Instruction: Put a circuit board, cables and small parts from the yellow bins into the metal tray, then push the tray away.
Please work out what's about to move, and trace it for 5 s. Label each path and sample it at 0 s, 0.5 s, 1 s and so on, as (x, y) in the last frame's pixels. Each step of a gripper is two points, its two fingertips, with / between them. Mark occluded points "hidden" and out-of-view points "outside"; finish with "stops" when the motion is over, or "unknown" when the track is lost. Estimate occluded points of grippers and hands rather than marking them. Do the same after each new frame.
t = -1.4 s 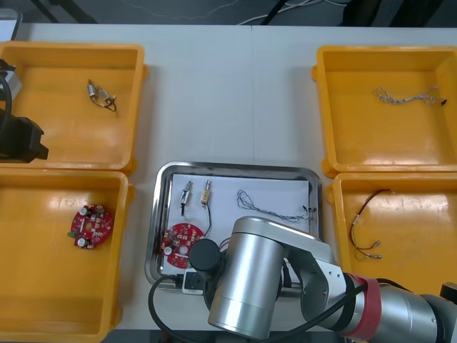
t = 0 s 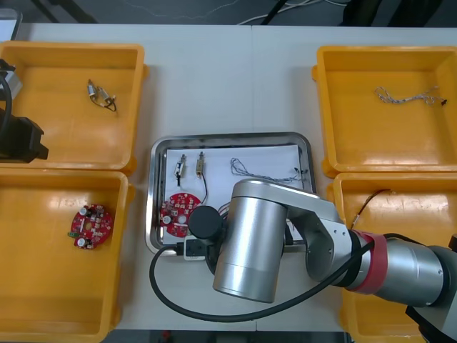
metal tray: (233, 192) (235, 181) (239, 162) (241, 145) (238, 134) (238, 123) (237, 109) (238, 97) (239, 85) (241, 76) (244, 70)
red round circuit board: (182, 214) (184, 202) (189, 180) (192, 162) (191, 151) (193, 141) (193, 126) (194, 113) (196, 101) (199, 92) (202, 83)
grey twisted cable: (268, 171) (270, 161) (275, 144) (276, 128) (272, 117) (272, 105) (268, 89) (268, 77) (269, 66) (272, 58) (275, 54)
red and black cable: (259, 217) (261, 205) (263, 186) (264, 169) (262, 156) (262, 144) (262, 128) (262, 116) (263, 104) (265, 95) (267, 89)
small silver connector: (180, 169) (183, 157) (191, 137) (194, 120) (191, 111) (192, 101) (190, 88) (191, 77) (193, 67) (196, 59) (200, 50)
small gold connector with wire: (201, 171) (203, 159) (210, 140) (214, 124) (210, 114) (211, 103) (209, 90) (210, 79) (211, 68) (214, 60) (218, 52)
robot's right gripper: (243, 255)/(242, 247) (244, 245)/(244, 237) (246, 221)/(247, 213) (246, 202)/(246, 195) (245, 189)/(245, 182) (248, 176)/(248, 170) (246, 157)/(246, 151) (249, 144)/(249, 138) (248, 130)/(248, 125) (249, 121)/(249, 116) (250, 113)/(250, 108)

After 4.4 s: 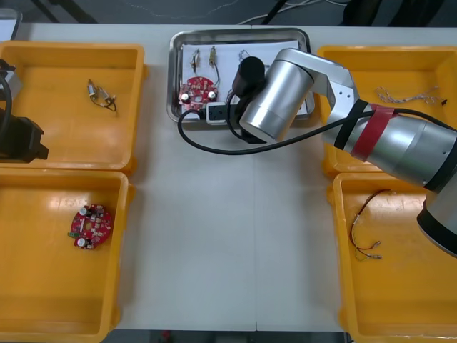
metal tray: (241, 77) (244, 70) (242, 69) (235, 68) stops
red round circuit board: (198, 94) (202, 84) (199, 82) (193, 84) stops
small silver connector: (195, 61) (201, 50) (199, 48) (192, 51) stops
small gold connector with wire: (213, 61) (218, 52) (217, 51) (210, 52) stops
robot's right gripper: (249, 123)/(249, 118) (251, 114)/(251, 109) (247, 112)/(248, 107) (240, 114)/(240, 109) (245, 126)/(245, 105) (242, 119)/(242, 96) (262, 114)/(268, 92) (283, 109)/(299, 89) (329, 129)/(349, 113) (378, 151)/(405, 144) (429, 171)/outside

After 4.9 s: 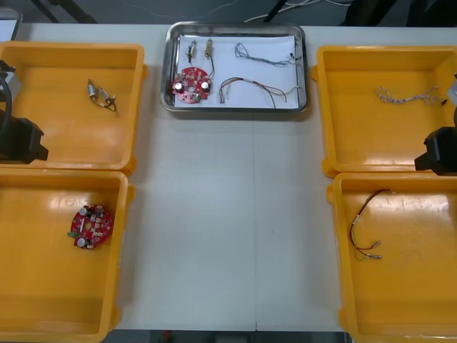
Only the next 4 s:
robot's right gripper: (418, 167)/(447, 168) (446, 183)/outside (446, 202)/outside (442, 205)/outside (438, 205)/outside stops

